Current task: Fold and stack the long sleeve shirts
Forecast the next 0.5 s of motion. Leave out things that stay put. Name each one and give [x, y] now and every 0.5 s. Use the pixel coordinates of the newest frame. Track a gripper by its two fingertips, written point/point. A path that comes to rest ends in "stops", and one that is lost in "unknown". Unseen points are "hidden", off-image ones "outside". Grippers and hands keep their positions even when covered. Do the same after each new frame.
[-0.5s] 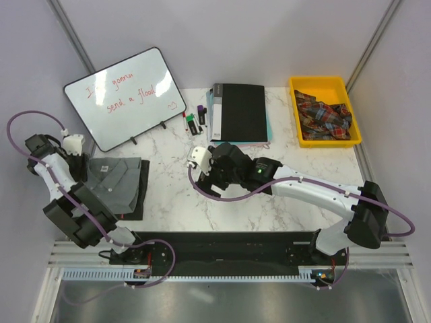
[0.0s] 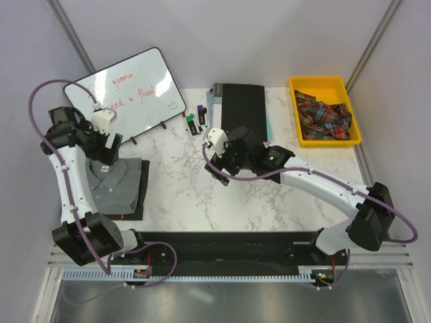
robot's left gripper: [95, 149]/[117, 158] [169, 116]/[186, 126]
robot's right gripper: [214, 175]/[225, 154] [267, 147]/[287, 139]

